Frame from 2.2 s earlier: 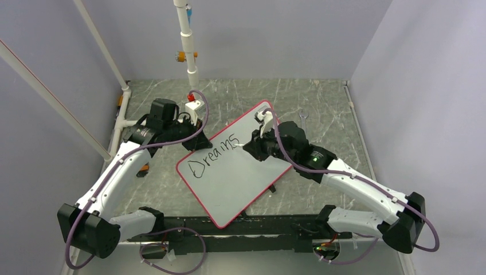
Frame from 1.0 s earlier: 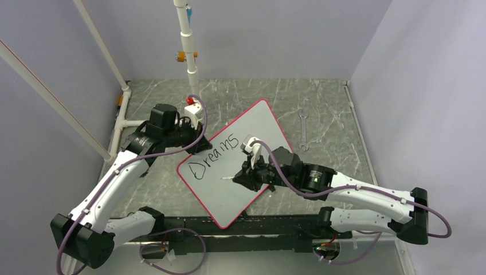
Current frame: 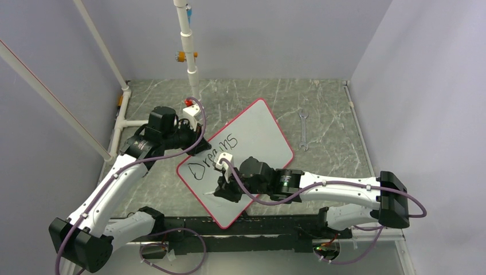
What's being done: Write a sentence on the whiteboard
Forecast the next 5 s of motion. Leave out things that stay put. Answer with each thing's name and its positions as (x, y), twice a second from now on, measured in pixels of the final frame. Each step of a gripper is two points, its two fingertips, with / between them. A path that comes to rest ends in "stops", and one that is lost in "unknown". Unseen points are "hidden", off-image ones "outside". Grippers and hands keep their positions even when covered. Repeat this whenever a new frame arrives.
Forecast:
white marker pen: (214, 192) (211, 195) (213, 197) (215, 196) (212, 190) (217, 192) (218, 189) (218, 181) (222, 178) (224, 180) (227, 185)
robot's right gripper: (214, 194)/(215, 191) (212, 196)/(213, 194) (215, 197)/(215, 195) (216, 196)/(216, 194) (213, 189)/(214, 187) (218, 193)/(219, 191) (217, 188)/(219, 186) (219, 183)/(221, 181) (220, 178)/(221, 176) (236, 180)/(237, 179) (231, 186)/(232, 184)

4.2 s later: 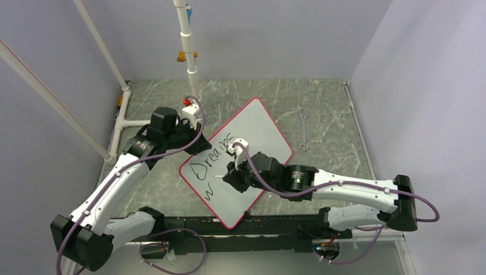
white marker pen: (223, 177) (225, 182) (228, 187) (224, 184) (222, 182) (222, 185) (224, 187) (226, 184) (225, 181) stops
robot's right gripper: (224, 177)/(225, 176) (235, 185)/(237, 183) (229, 188)/(231, 187) (224, 184)/(225, 183) (223, 182)/(224, 180) (222, 185)/(223, 183) (225, 189)/(227, 187) (225, 183)/(227, 181) (223, 181)/(224, 180) (227, 178)/(228, 176) (226, 179)/(228, 177)

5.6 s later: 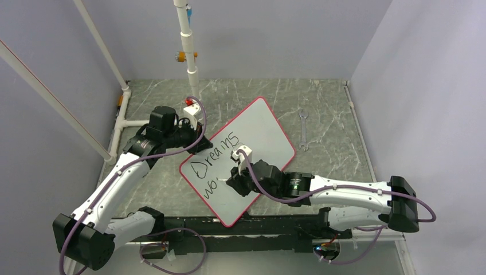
white marker pen: (226, 180) (231, 185) (228, 182) (227, 178) (228, 174) (229, 173) (230, 175) (232, 171) (232, 169) (229, 168) (227, 167)
robot's right gripper: (227, 181)/(229, 179) (231, 185)/(233, 183) (229, 183)/(230, 182) (227, 178)/(229, 176) (230, 175)/(231, 173) (230, 173)/(232, 172) (231, 175)/(233, 173) (233, 172)/(234, 170) (234, 170)/(236, 169) (230, 170)/(232, 169) (229, 166)/(230, 165)

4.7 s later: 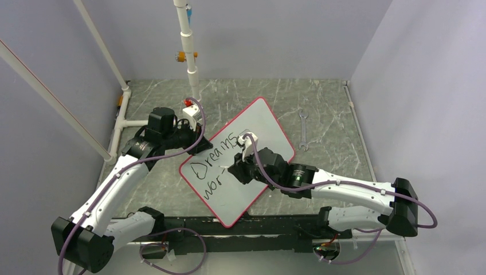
white marker pen: (228, 168) (227, 166) (231, 172) (235, 175) (237, 170) (236, 166) (236, 161) (238, 164) stops
robot's right gripper: (229, 168)/(231, 167) (229, 166)/(230, 165) (232, 174)/(234, 172) (236, 177)/(237, 176) (238, 172)/(239, 171) (236, 162)/(238, 161) (236, 159)/(238, 158) (237, 163)/(239, 162) (243, 171)/(245, 170) (242, 170)/(244, 169) (238, 166)/(240, 165)

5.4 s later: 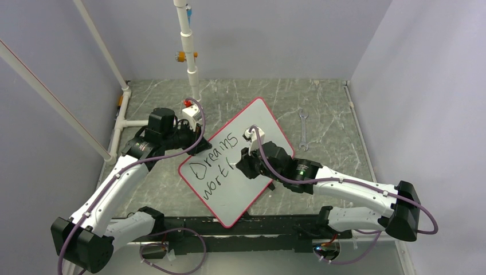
white marker pen: (237, 164) (238, 161) (243, 165) (239, 175) (236, 185) (232, 196) (231, 195) (230, 195) (231, 198) (236, 209) (233, 204)
robot's right gripper: (238, 164)/(239, 163) (240, 161)/(241, 160) (244, 165)/(246, 164) (247, 167)/(249, 166) (243, 180)/(245, 178) (233, 195)/(234, 194) (231, 196)/(232, 194) (230, 194)/(231, 193) (231, 197)/(232, 195) (236, 210)/(237, 208) (233, 204)/(234, 202)

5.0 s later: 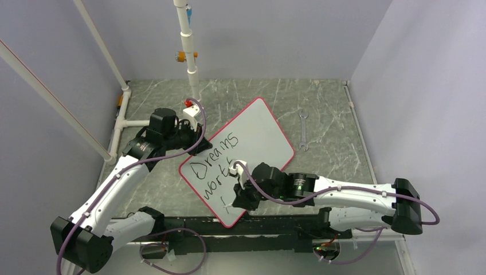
white marker pen: (233, 204) (229, 196) (229, 193) (232, 191) (235, 195) (233, 197) (232, 194) (236, 187) stops
robot's right gripper: (233, 204)/(234, 202) (229, 196)/(230, 194) (229, 193)/(231, 191) (233, 191)/(234, 189) (236, 196)/(237, 194) (233, 198)/(235, 196) (231, 194)/(232, 192) (237, 187)/(239, 185) (237, 190)/(238, 188) stops

